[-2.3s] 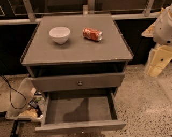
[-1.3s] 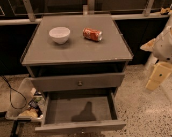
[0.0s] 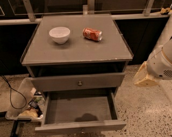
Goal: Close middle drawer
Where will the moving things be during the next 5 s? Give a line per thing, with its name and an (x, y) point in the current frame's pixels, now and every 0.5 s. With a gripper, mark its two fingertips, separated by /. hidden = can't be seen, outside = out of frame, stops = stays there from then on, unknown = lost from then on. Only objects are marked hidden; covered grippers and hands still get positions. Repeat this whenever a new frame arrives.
robot gripper with yellow fingers: (134, 80)/(135, 84) (124, 92)/(125, 96) (114, 105)/(115, 108) (114, 105)/(114, 108) (113, 105)/(113, 108) (112, 103)/(112, 106) (112, 102)/(112, 105) (108, 112)/(108, 115) (103, 121)/(103, 125) (101, 122)/(100, 126) (98, 123)/(97, 126)

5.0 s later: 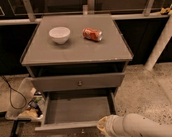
gray wooden drawer with metal knob: (81, 112) (81, 112) (81, 112) (81, 112) (81, 112) (81, 112) (81, 111) (81, 109) (80, 106) (80, 103) (80, 99)
robot gripper with yellow fingers: (98, 123)/(97, 126) (98, 125)/(97, 128) (99, 130)/(99, 133) (99, 132)/(99, 135) (99, 134)/(99, 136) (100, 129)/(101, 136) (101, 127)/(101, 136) (101, 123)/(102, 136) (97, 118)/(96, 129) (97, 112)/(97, 117) (97, 107)/(97, 110)

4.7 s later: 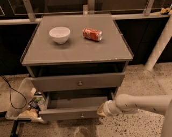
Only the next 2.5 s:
gray wooden drawer with metal knob: (80, 102) (80, 98) (80, 94) (79, 93) stops
robot gripper with yellow fingers: (97, 111)/(97, 113) (98, 105)/(97, 108) (98, 100)/(97, 103) (98, 99)/(98, 107) (99, 97)/(98, 112) (99, 96)/(98, 115)

